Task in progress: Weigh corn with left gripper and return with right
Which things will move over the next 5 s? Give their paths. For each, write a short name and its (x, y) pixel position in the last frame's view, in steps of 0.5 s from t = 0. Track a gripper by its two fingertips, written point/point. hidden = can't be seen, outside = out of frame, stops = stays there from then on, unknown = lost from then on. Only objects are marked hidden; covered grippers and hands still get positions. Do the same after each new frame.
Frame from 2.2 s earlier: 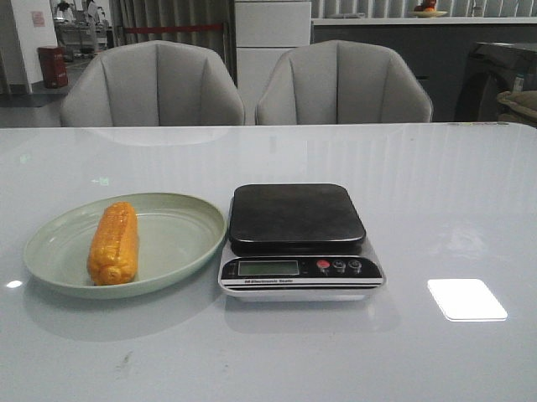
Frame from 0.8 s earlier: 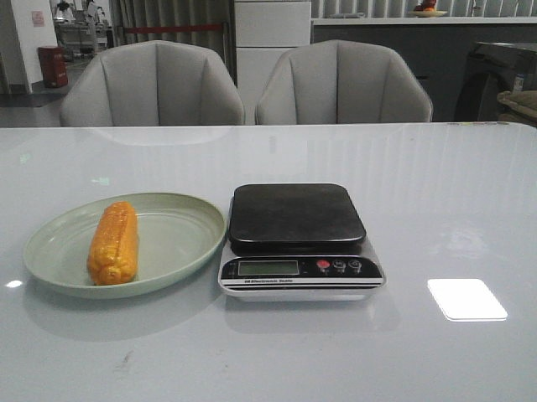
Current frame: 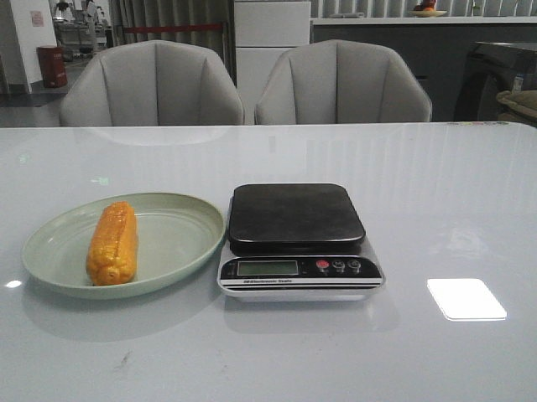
orange toy corn cob: (114, 245) (114, 245) (114, 245) (114, 245) (140, 219) (206, 154) (249, 180) (285, 203) stops
robot's left gripper: outside outside (50, 174)/(106, 174) (99, 226)/(150, 227) (113, 256)/(149, 257) (201, 170)/(226, 168) (277, 218)/(312, 215) (267, 203)/(316, 199) (154, 74)/(209, 68) outside outside

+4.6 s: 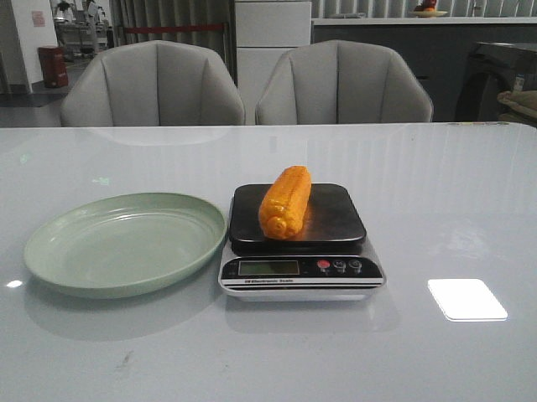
orange toy corn cob: (285, 203) (285, 203) (285, 203) (285, 203) (285, 203) (285, 203) (285, 203) (283, 201) (278, 196) (222, 211) (136, 238)
robot's right gripper: outside outside outside outside outside outside (329, 96)/(400, 114) (260, 158)/(325, 165) (262, 224)/(308, 226) (148, 190)/(196, 198) (88, 242)/(141, 252)

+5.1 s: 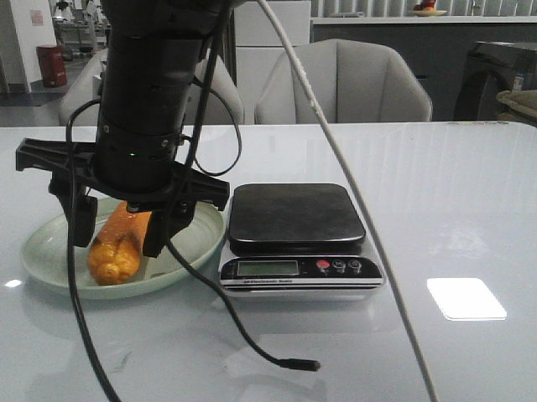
robot's right gripper: (86, 247)/(143, 257) (133, 166)/(191, 179) (269, 82)/(325, 84) (405, 13)/(470, 15) outside outside outside stops

